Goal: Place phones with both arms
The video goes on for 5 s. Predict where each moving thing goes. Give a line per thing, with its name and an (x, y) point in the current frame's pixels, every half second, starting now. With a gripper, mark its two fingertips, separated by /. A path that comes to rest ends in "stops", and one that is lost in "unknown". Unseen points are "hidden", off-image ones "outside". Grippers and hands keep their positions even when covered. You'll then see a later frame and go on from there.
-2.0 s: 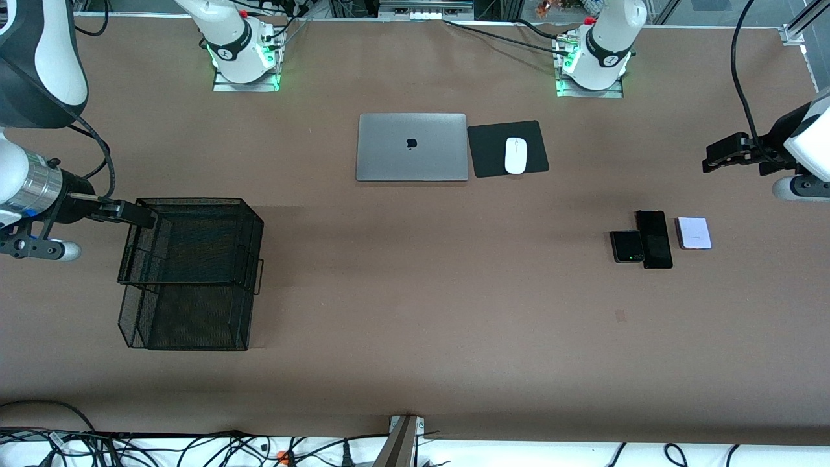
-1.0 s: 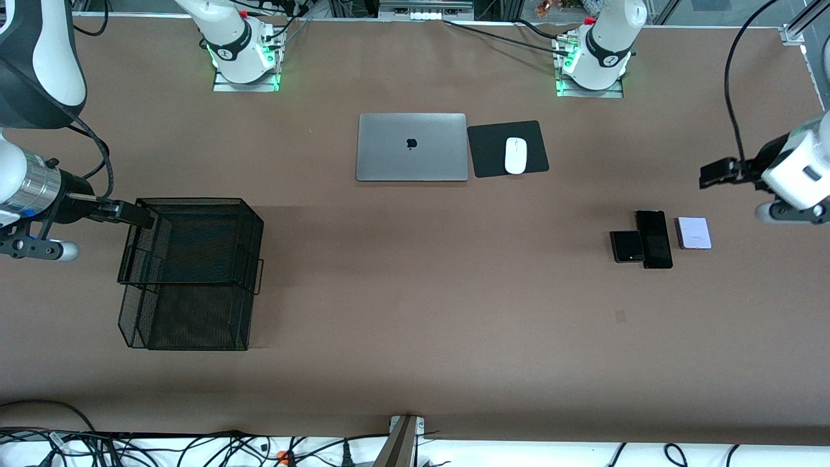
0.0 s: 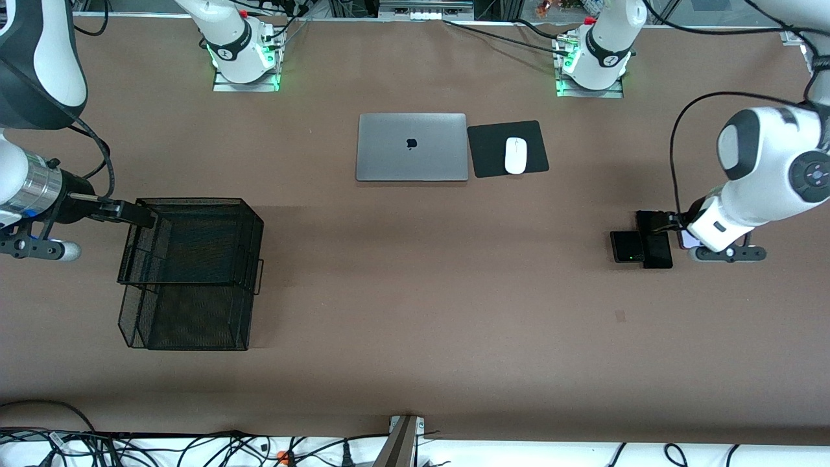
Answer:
robot's left gripper: (654, 230)/(693, 230) (629, 246)/(665, 247) (623, 253)/(658, 254) (619, 257)/(653, 258) (612, 258)/(645, 258) (611, 258)/(644, 257) (610, 260)/(643, 259) (604, 262)/(636, 259) (603, 256)/(636, 256) (603, 244)/(635, 245) (606, 245)/(632, 245)

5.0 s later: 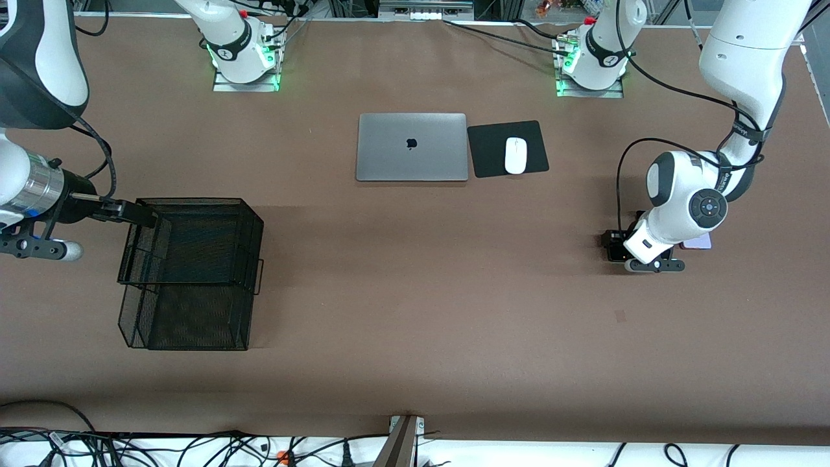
small black folded phone: (624, 245) (624, 245) (588, 256) (523, 254) hidden hidden hidden hidden (406, 248) stops
robot's left gripper: (606, 245)/(632, 245) (607, 243)/(635, 243) (576, 257)/(605, 255) (481, 253)/(510, 250) (419, 247)/(447, 246) (396, 248)/(424, 246) (387, 246)/(419, 240) (400, 246)/(434, 238) (478, 235)/(515, 232) (591, 230)/(630, 232) (644, 245)/(681, 249)
robot's right gripper: (108, 217)/(152, 224) (108, 217)/(152, 224) (108, 217)/(152, 224) (108, 217)/(152, 224) (108, 217)/(152, 224) (108, 217)/(152, 224) (108, 217)/(152, 224) (109, 217)/(153, 224) (195, 216)/(240, 221) (335, 229)/(377, 227) (379, 233)/(415, 228)

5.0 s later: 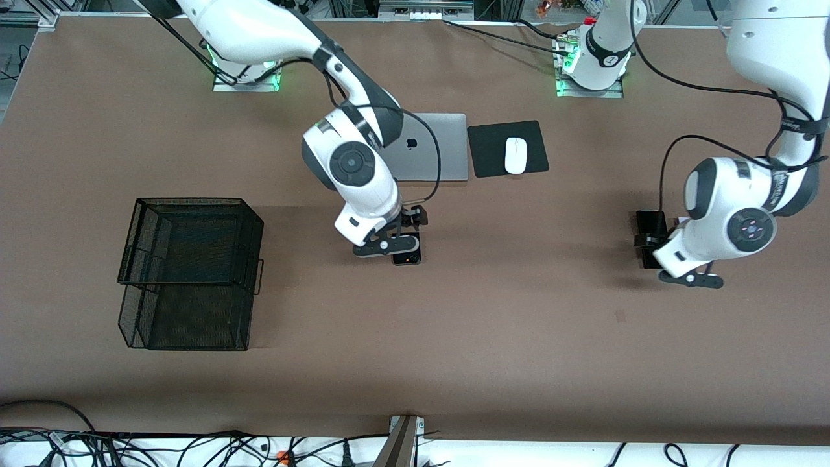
small black folded phone: (406, 248) (406, 248) (406, 248) (406, 248) (406, 248) (368, 257) (305, 261) (214, 244) (148, 233) (153, 234) (159, 238)
long black smartphone: (654, 240) (654, 240) (654, 240) (654, 240) (654, 240) (652, 240) (643, 243) (619, 254) (576, 264) (488, 267) (429, 257)
robot's left gripper: (640, 244)/(678, 248) (654, 242)/(690, 243) (643, 240)/(677, 239) (641, 239)/(675, 238) (635, 240)/(667, 238) (634, 242)/(663, 240) (635, 241)/(662, 240) (632, 249)/(659, 247) (557, 268)/(585, 266) (471, 270)/(498, 267) (409, 256)/(436, 255)
robot's right gripper: (377, 232)/(414, 227) (386, 243)/(420, 237) (386, 246)/(419, 240) (388, 248)/(420, 241) (389, 250)/(421, 243) (383, 258)/(411, 253) (255, 268)/(291, 268) (137, 236)/(175, 237) (137, 227)/(171, 229) (140, 232)/(172, 235) (147, 235)/(177, 240)

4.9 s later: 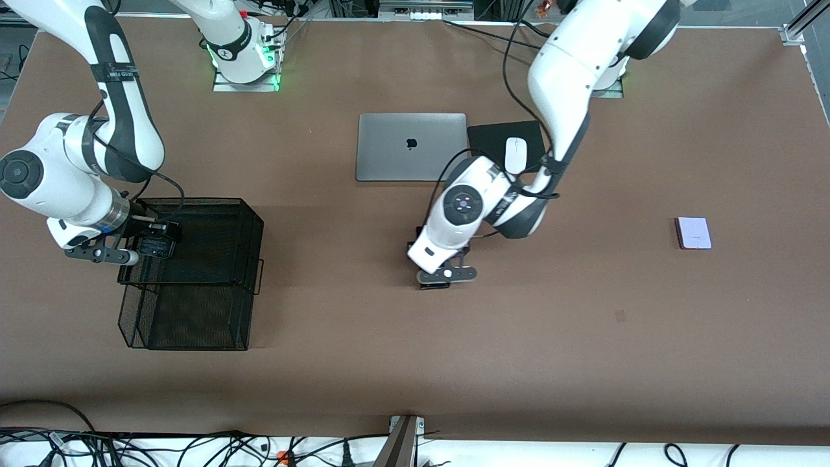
long black smartphone: (433, 258) (415, 252) stops
robot's left gripper: (418, 258)/(445, 256) (393, 248)/(420, 249) (387, 248)/(421, 248) (415, 253)/(449, 249) (497, 246)/(534, 244) (585, 254)/(622, 255) (667, 255)/(703, 254) (672, 243)/(706, 242) (681, 234)/(715, 234) stops
robot's right gripper: (147, 235)/(177, 239) (140, 238)/(176, 243) (122, 240)/(162, 244) (201, 235)/(242, 237) (322, 235)/(360, 240) (377, 254)/(412, 257) (387, 249)/(421, 250) (389, 246)/(422, 246) (392, 244)/(425, 243) stops

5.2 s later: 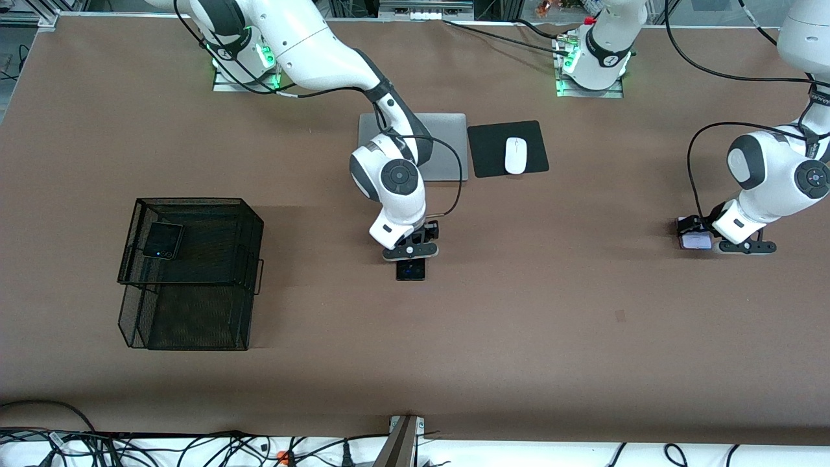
long black smartphone: (411, 250) (406, 250) (383, 251) (324, 256) (199, 263) (182, 233) (198, 232) (200, 235) (202, 240) stops
lavender folded phone: (694, 233) (693, 233) (693, 233) (686, 238) (655, 258) (562, 271) (476, 259) hidden hidden hidden hidden
robot's left gripper: (680, 233)/(713, 234) (675, 236)/(708, 236) (677, 237)/(705, 237) (677, 237)/(704, 238) (635, 263)/(664, 262) (546, 276)/(575, 271) (462, 265)/(492, 260) (416, 258)/(445, 254) (399, 254)/(428, 249) stops
robot's right gripper: (397, 244)/(425, 242) (396, 244)/(423, 241) (368, 242)/(397, 239) (315, 249)/(347, 243) (176, 249)/(214, 246) (167, 221)/(201, 220) (188, 220)/(219, 220) (191, 223)/(221, 224) (196, 230)/(225, 232) (190, 234)/(225, 236) (186, 240)/(223, 241)

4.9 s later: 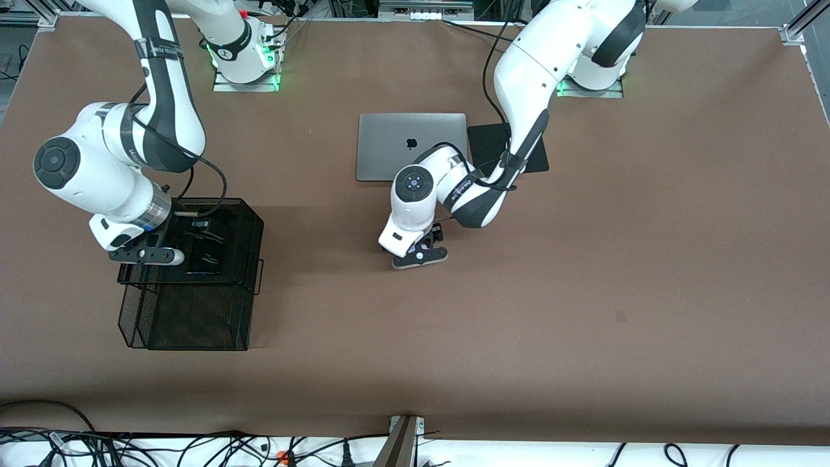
lavender folded phone: hidden (411, 244) (411, 244) (411, 244) (411, 244) (411, 244) (374, 251) (292, 266) (211, 281) (166, 294) (181, 303)
robot's left gripper: (394, 250)/(426, 243) (426, 261)/(460, 249) (522, 267)/(560, 256) (635, 239)/(681, 232) (685, 200)/(738, 197) (692, 170)/(747, 174) (700, 167)/(752, 173) (705, 167)/(756, 172) (710, 162)/(761, 167) stops
robot's right gripper: (186, 238)/(223, 240) (200, 239)/(240, 238) (320, 239)/(359, 241) (394, 239)/(428, 238) (392, 246)/(425, 243) (396, 247)/(429, 242) (400, 248)/(429, 244) (334, 262)/(368, 263) (194, 287)/(234, 285) (149, 298)/(185, 295) (166, 306)/(199, 305)

